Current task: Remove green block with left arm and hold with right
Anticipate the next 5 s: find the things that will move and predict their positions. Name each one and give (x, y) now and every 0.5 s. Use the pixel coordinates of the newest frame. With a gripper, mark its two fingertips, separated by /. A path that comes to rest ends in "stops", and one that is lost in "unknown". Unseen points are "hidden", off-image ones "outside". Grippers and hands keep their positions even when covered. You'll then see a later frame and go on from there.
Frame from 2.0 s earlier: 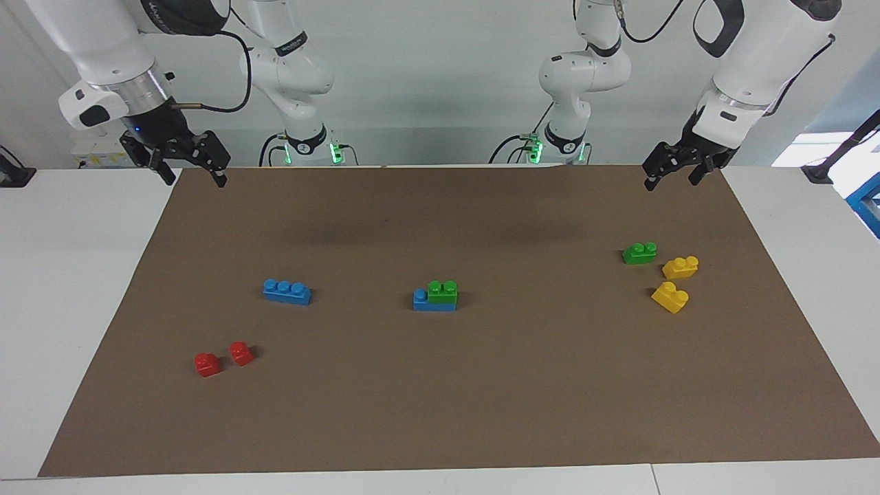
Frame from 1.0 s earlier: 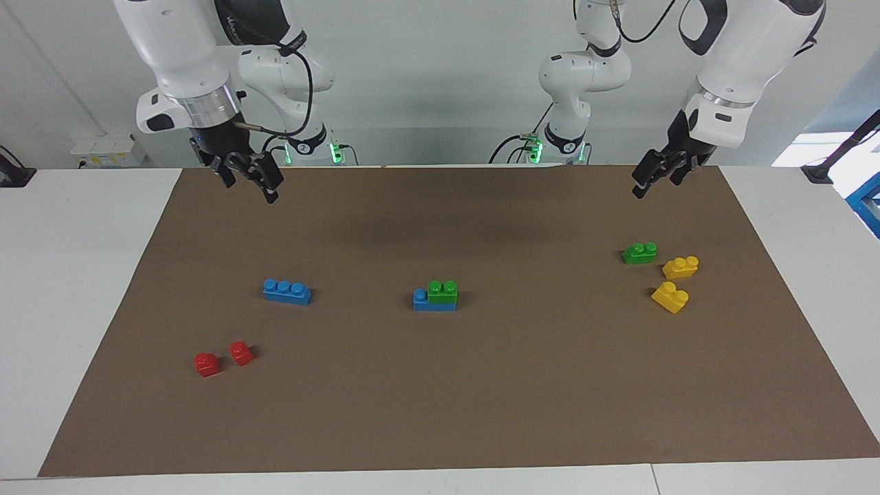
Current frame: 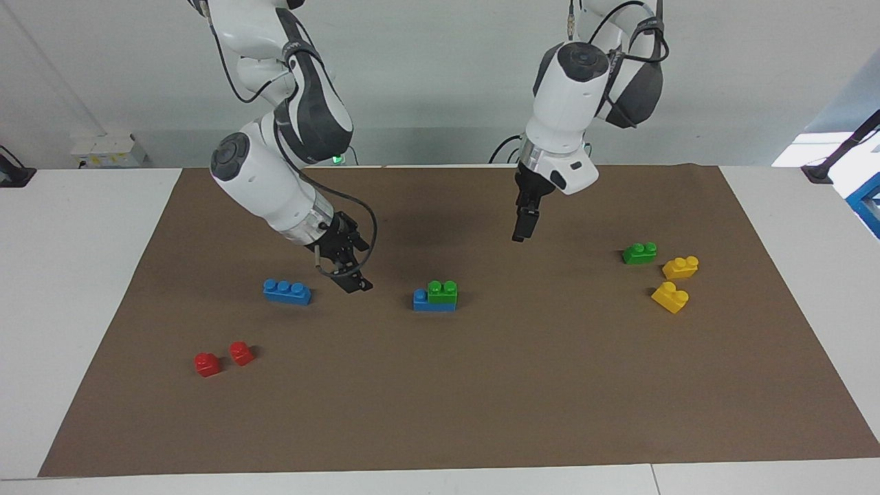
green block: (443, 292) (443, 292) (443, 292) (443, 292) (443, 292) (443, 293) (446, 291) (448, 290) (448, 289) (457, 282) (493, 266)
robot's left gripper: (517, 240)/(519, 208) (488, 263)/(486, 229) (466, 292)/(462, 257) (459, 306)/(453, 272) (449, 303)/(443, 270) (448, 303)/(441, 271) (448, 303)/(441, 271) (450, 303)/(443, 271) (451, 300)/(447, 277) (452, 296)/(449, 284) (489, 280)/(485, 268)
robot's right gripper: (365, 251)/(368, 287) (394, 269)/(396, 305) (401, 277)/(403, 311) (409, 278)/(412, 312) (416, 283)/(419, 315) (416, 287)/(417, 317) (421, 296)/(422, 308) stops

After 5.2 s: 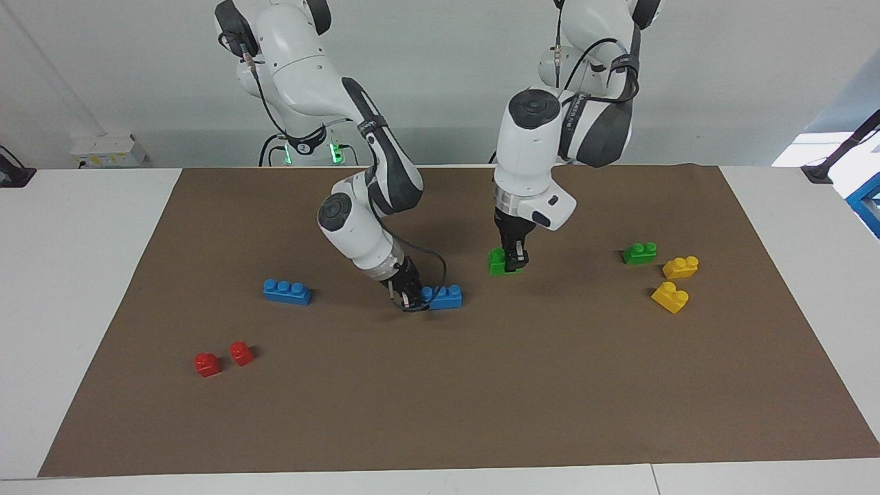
green block: (505, 261) (584, 270) (622, 280) (624, 284) stops
long blue block: (441, 297) (441, 297) (441, 297) (441, 297) (441, 297) (435, 296) (386, 304) (321, 317) (310, 328) (301, 335) (298, 343)
robot's left gripper: (512, 270)/(509, 258) (599, 283)/(601, 271) (624, 289)/(630, 279) (620, 295)/(628, 287) (622, 296)/(632, 289) (618, 298)/(643, 280) (635, 278)/(661, 258) (649, 231)/(681, 214) (647, 206)/(686, 196) stops
robot's right gripper: (423, 296)/(425, 308) (423, 296)/(425, 308) (423, 296)/(425, 308) (423, 296)/(425, 308) (423, 296)/(425, 308) (422, 296)/(424, 307) (348, 299)/(349, 312) (303, 319)/(304, 332) (294, 329)/(296, 342) (283, 338)/(285, 351) (280, 343)/(282, 356)

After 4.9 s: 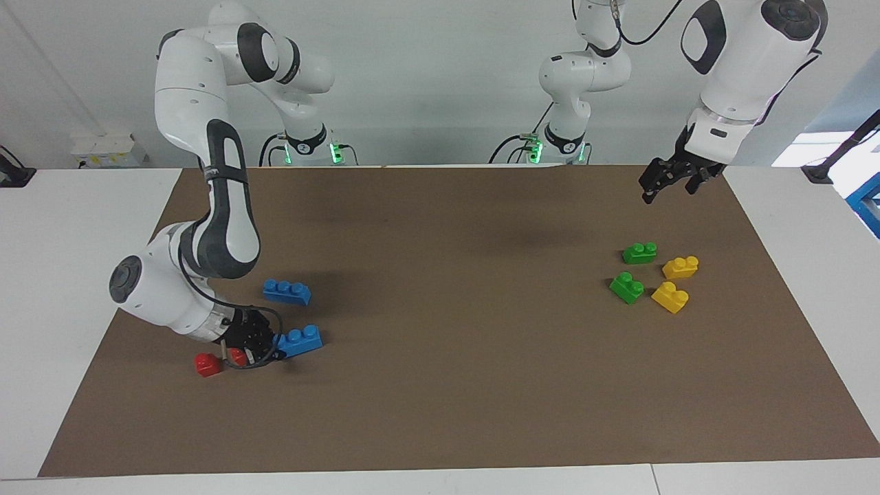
robot's right gripper: (280, 343)/(282, 356) (281, 341)/(284, 361) (265, 319)/(274, 352) (225, 266)/(253, 286) (201, 192)/(248, 192) (211, 163)/(261, 161) (192, 167)/(243, 164) (203, 167)/(254, 162) (191, 168)/(241, 164) (183, 168)/(232, 165) (176, 167)/(226, 166)

